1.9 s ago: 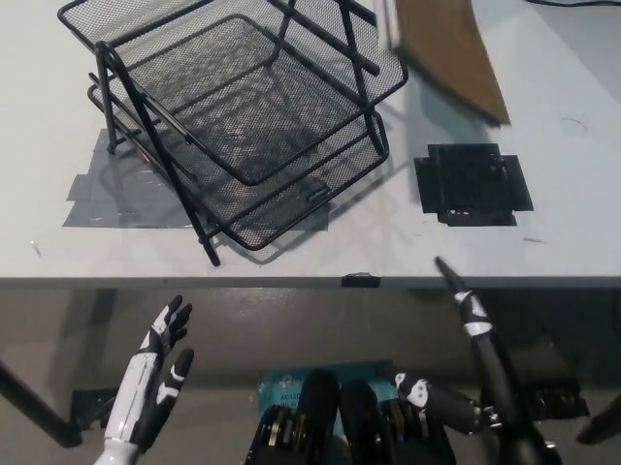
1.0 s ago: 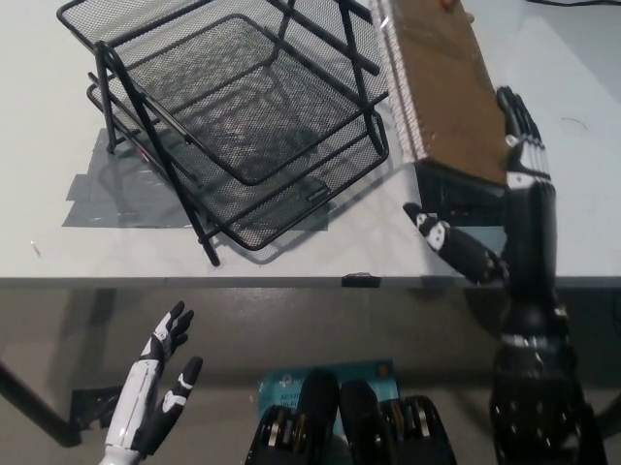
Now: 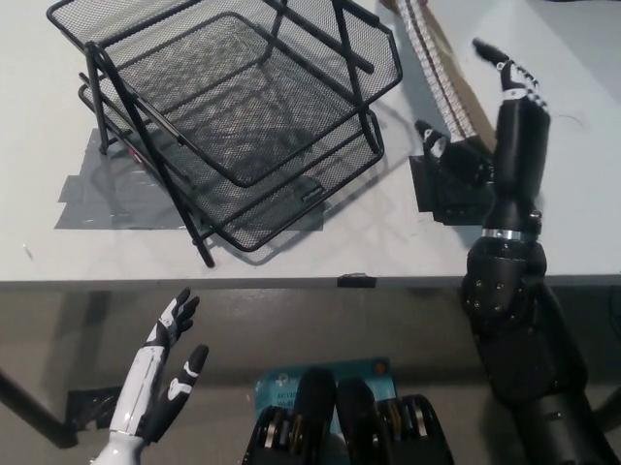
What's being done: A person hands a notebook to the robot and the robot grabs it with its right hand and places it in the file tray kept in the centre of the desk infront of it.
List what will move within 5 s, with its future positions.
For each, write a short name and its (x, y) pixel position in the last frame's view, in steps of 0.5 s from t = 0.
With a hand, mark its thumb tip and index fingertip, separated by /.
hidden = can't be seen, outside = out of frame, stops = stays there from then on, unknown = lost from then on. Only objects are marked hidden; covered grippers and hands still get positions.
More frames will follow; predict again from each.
brown spiral notebook: (446, 70) (454, 46) (499, 25) (416, 43) (286, 91) (286, 88) (276, 64) (260, 41) (249, 60) (244, 75) (272, 53)
left robot hand: (203, 346)/(187, 289) (204, 343)/(187, 286) (205, 341)/(188, 283) (205, 340)/(188, 283) (206, 340)/(189, 282) (205, 337)/(191, 280) (207, 337)/(194, 278) (213, 336)/(196, 277) (218, 334)/(198, 275) (219, 325)/(200, 266) (223, 325)/(201, 265)
right robot hand: (418, 123)/(475, 41) (447, 79)/(501, 68) (477, 35)/(539, 52) (430, 90)/(461, 67) (353, 137)/(359, 113) (333, 131)/(329, 105) (312, 101)/(299, 65) (290, 77)/(261, 18) (282, 104)/(276, 73) (274, 129)/(267, 104) (301, 104)/(299, 52)
human hand: (400, 14)/(425, 2) (419, 33)/(432, 4) outside outside outside outside outside outside outside outside outside

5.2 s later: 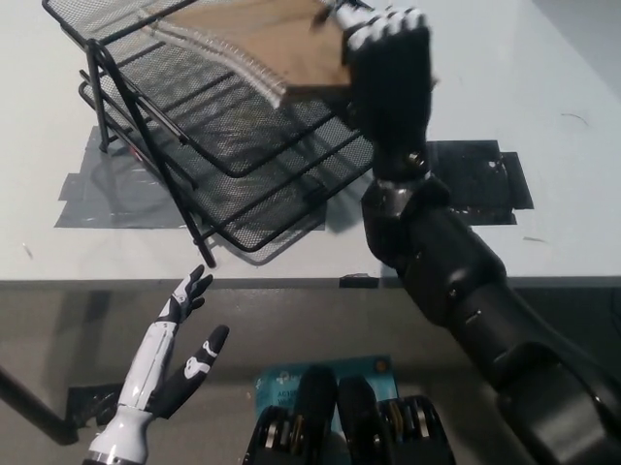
brown spiral notebook: (286, 41) (310, 10) (277, 63) (229, 70) (224, 65) (238, 57) (263, 64) (278, 78) (282, 82) stops
left robot hand: (224, 326)/(202, 265) (228, 326)/(206, 266) (232, 326)/(209, 266) (235, 326)/(212, 267) (238, 328)/(217, 266) (240, 329)/(218, 268) (241, 330)/(220, 272) (239, 329)/(221, 273) (236, 328)/(222, 274) (235, 331)/(218, 275) (210, 341)/(213, 286)
right robot hand: (315, 89)/(316, 23) (347, 50)/(384, 26) (308, 116)/(306, 78) (254, 123)/(232, 99) (243, 119)/(207, 89) (254, 113)/(190, 45) (308, 123)/(245, 19) (383, 132)/(349, 25) (440, 145)/(425, 47) (505, 220)/(498, 90) (404, 382)/(447, 241)

